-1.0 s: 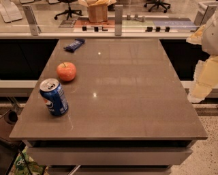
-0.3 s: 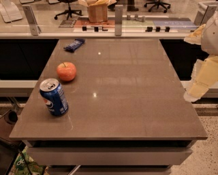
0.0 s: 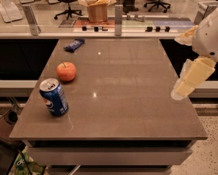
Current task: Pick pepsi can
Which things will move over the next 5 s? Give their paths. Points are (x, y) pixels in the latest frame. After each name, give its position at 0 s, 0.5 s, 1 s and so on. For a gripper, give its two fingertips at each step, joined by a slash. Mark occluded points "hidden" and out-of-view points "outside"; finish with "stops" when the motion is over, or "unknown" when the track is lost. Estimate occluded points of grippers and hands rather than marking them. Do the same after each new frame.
robot gripper with yellow fingers: (174, 97)/(175, 39) (150, 96)/(157, 41) (123, 100)/(133, 47) (106, 102)/(119, 50) (90, 103)/(105, 53) (78, 105)/(95, 57) (77, 107)/(94, 62) (73, 110)/(90, 66) (63, 111)/(80, 68) (56, 114)/(73, 70) (52, 112)/(67, 74)

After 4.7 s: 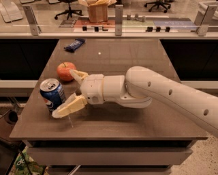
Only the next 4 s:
blue Pepsi can: (54, 97) (53, 97) (52, 96) (51, 96) (50, 97) (52, 89) (53, 79) (54, 66) (53, 52)
robot gripper with yellow fingers: (54, 115)/(71, 71) (50, 110)/(64, 75) (47, 106)/(58, 79) (44, 103)/(53, 82) (43, 103)/(52, 83) (45, 96)/(54, 75) (47, 86)/(56, 64) (47, 74)/(57, 50) (45, 60)/(56, 35)

